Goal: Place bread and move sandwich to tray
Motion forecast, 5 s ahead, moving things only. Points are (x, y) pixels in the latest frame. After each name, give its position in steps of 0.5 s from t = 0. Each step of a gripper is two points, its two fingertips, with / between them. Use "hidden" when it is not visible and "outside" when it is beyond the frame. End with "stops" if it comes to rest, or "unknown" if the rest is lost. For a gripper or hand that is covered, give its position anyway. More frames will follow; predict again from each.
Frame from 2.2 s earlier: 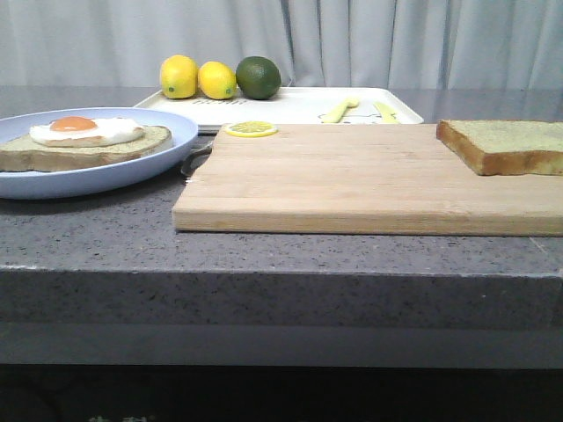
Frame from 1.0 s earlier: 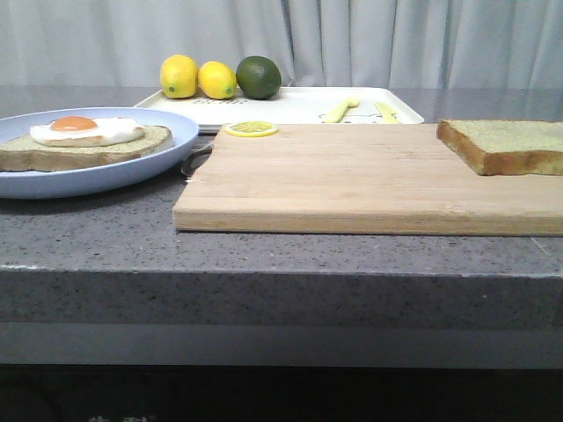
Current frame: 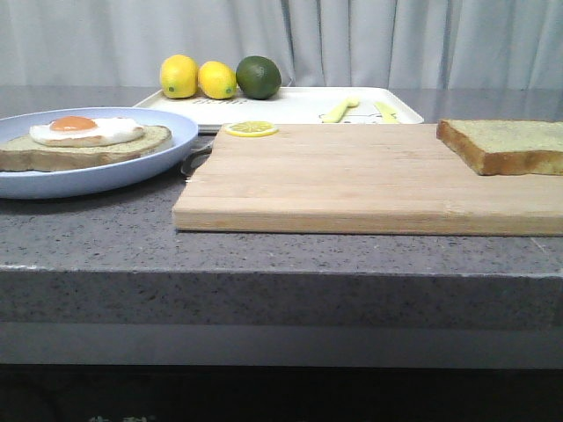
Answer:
plain bread slice: (515, 146) (515, 146) (515, 146) (515, 146) (515, 146) (515, 146) (515, 146) (514, 136) (512, 127) hidden (35, 4)

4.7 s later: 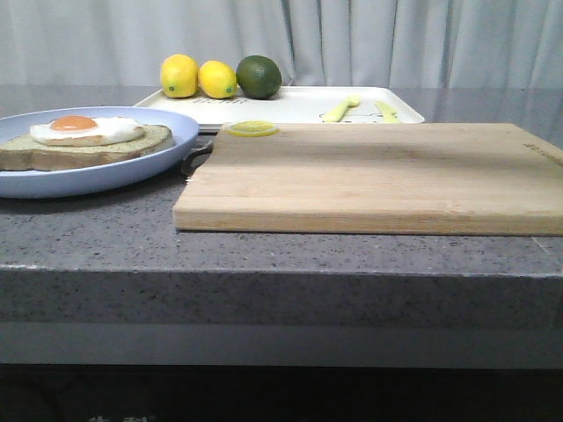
plain bread slice: hidden (41, 19) (58, 66) (74, 106) (83, 112) stops

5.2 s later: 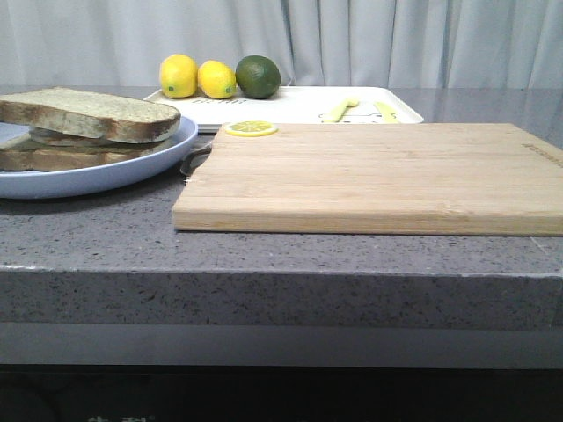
plain bread slice: (87, 114) (86, 115) (85, 115) (133, 59) (181, 7) (209, 51) (226, 76) stops
light blue plate: (69, 153) (67, 154) (67, 154) (112, 92) (157, 33) (191, 75) (211, 101) stops
bread slice with egg topping: (81, 149) (80, 150) (79, 150) (122, 89) (164, 31) (195, 72) (214, 97) stops
fried egg: (86, 131) (85, 132) (84, 133) (128, 73) (171, 16) (200, 61) (218, 88) stops
left gripper: outside outside outside outside (80, 26)/(68, 36) (121, 63)/(112, 75) (127, 48)/(107, 65) (104, 1)/(68, 24) outside outside outside

